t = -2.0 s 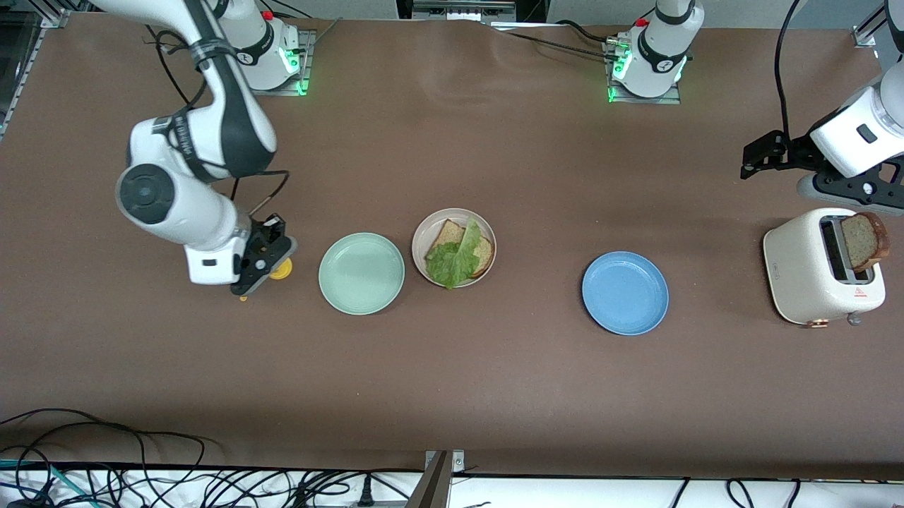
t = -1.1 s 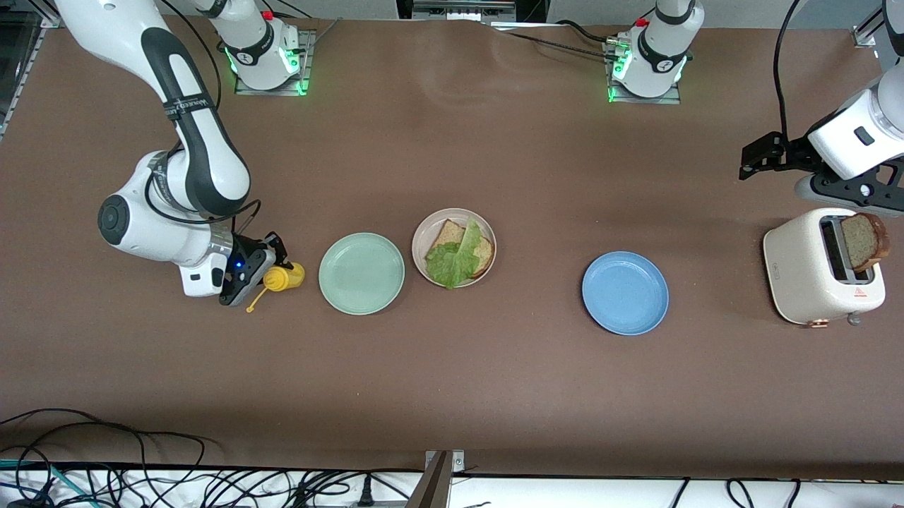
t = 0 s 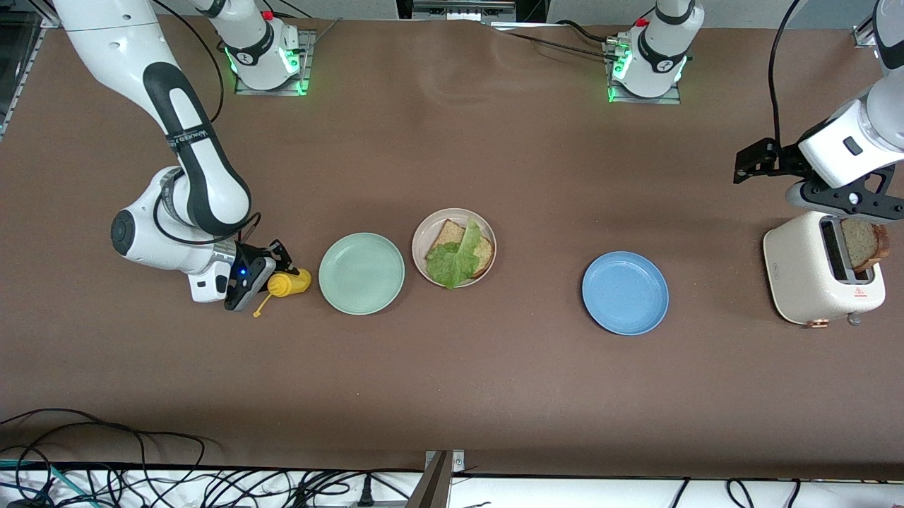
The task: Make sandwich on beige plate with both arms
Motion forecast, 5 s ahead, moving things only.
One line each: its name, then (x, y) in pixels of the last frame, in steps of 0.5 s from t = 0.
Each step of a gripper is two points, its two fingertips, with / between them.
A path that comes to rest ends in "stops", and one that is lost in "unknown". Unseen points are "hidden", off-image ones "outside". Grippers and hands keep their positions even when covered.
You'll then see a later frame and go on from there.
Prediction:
robot's left gripper: (738, 178)/(792, 190) (735, 175)/(790, 187) (733, 163)/(786, 175) (761, 161)/(814, 169) (782, 172)/(837, 176) (801, 208)/(859, 203) (833, 210)/(892, 202) (842, 211)/(900, 203) (874, 217)/outside (862, 243)/outside (837, 245)/(864, 244)
robot's right gripper: (290, 279)/(295, 272) (286, 283)/(303, 259) (283, 275)/(303, 243) (268, 266)/(286, 234) (249, 251)/(270, 219) (254, 238)/(286, 214) (230, 237)/(270, 219) (151, 213)/(199, 210) (114, 176)/(164, 182) stops

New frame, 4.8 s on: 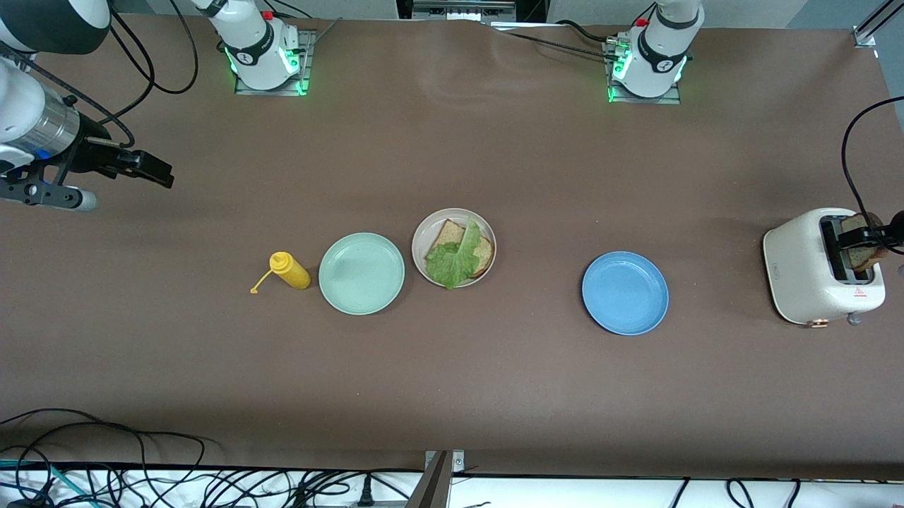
slice of bread: (863, 241) (859, 238) (828, 238) (797, 238) (765, 237) (622, 239) (473, 241) (449, 240) (448, 240) (457, 241) (458, 241)
robot's left gripper: (838, 247)/(879, 245) (851, 238)/(858, 238) (894, 223)/(901, 223) (882, 222)/(887, 222) (771, 234)/(776, 234) (612, 238)/(616, 239) (476, 243)/(479, 243) (449, 239)/(452, 239) (451, 236)/(458, 237) (472, 250)/(500, 254) (517, 272)/(552, 281)
robot's right gripper: (117, 174)/(168, 183) (118, 179)/(167, 189) (114, 183)/(162, 193) (122, 188)/(170, 199) (125, 189)/(172, 200) (125, 190)/(172, 200) (125, 194)/(172, 205) (127, 197)/(175, 206) (125, 194)/(174, 203) (134, 186)/(185, 192) (131, 182)/(183, 189)

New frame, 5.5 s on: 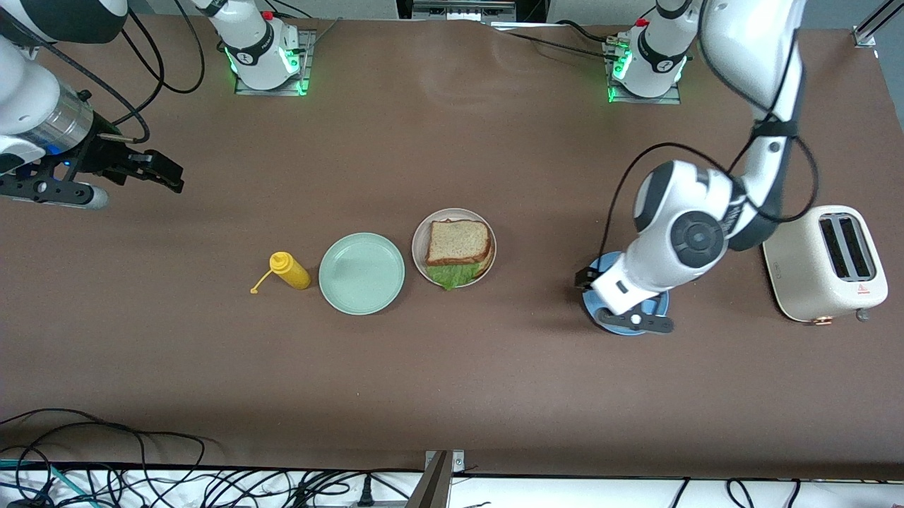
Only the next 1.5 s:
robot's left gripper: (584, 287)/(626, 294) (668, 271)/(719, 273) (720, 208)/(776, 212) (756, 153)/(815, 160)

